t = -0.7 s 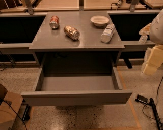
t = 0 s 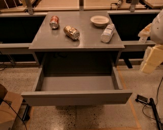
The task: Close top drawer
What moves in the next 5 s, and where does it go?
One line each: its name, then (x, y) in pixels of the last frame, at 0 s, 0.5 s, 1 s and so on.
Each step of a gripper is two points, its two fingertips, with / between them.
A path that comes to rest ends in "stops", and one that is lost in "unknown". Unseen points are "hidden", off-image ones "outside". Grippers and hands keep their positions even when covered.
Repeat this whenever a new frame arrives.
gray drawer: (77, 80) (77, 80) (77, 80) (77, 80) (77, 80) (77, 80) (77, 79) (77, 77) (77, 75) (77, 73) (77, 72)
robot gripper: (139, 35)/(143, 72) (132, 54)/(133, 68) (128, 67)/(128, 73) (124, 78)/(125, 81) (116, 94)/(117, 96) (108, 106)/(110, 108) (104, 109)/(106, 111) (104, 109)/(105, 111) (103, 109)/(104, 111) (101, 96)/(103, 98) (100, 92)/(102, 94)

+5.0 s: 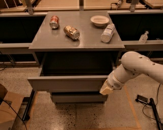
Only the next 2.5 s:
gray drawer: (77, 72) (77, 67) (77, 66) (77, 65) (77, 64) (77, 63)
robot gripper: (100, 92)/(102, 94) (98, 83)/(100, 85) (98, 80)/(100, 82) (97, 76)/(99, 78) (94, 66)/(96, 68) (93, 62)/(95, 64)

